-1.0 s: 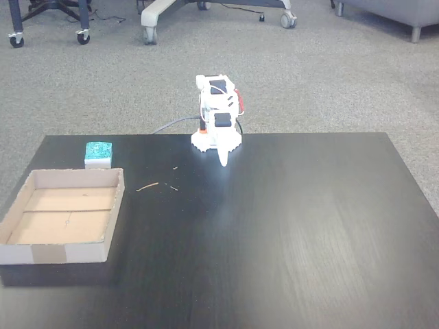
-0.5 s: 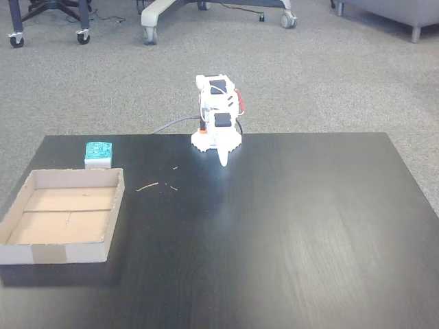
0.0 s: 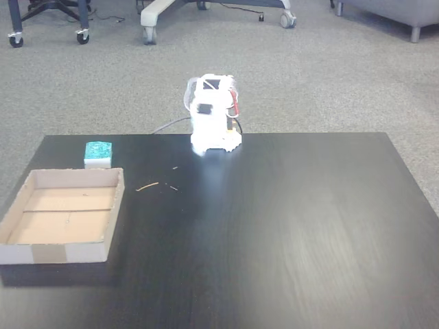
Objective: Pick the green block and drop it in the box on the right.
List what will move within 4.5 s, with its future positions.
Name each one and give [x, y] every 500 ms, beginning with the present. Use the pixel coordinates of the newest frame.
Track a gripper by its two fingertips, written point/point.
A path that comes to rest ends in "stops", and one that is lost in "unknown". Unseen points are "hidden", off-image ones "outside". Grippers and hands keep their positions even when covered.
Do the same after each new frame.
teal green and white block: [98, 156] [98, 156] [98, 156] [98, 156] [84, 160] [71, 165] [61, 205] [68, 206] stops
white robot gripper: [198, 154]/[200, 155] [110, 93]/[150, 117] [92, 127]/[133, 137] [73, 161]/[116, 156] [67, 165]/[98, 166] [61, 168]/[80, 175] [77, 145]/[100, 163] [144, 124]/[146, 126] [181, 158]/[184, 160] [226, 167]/[226, 168]

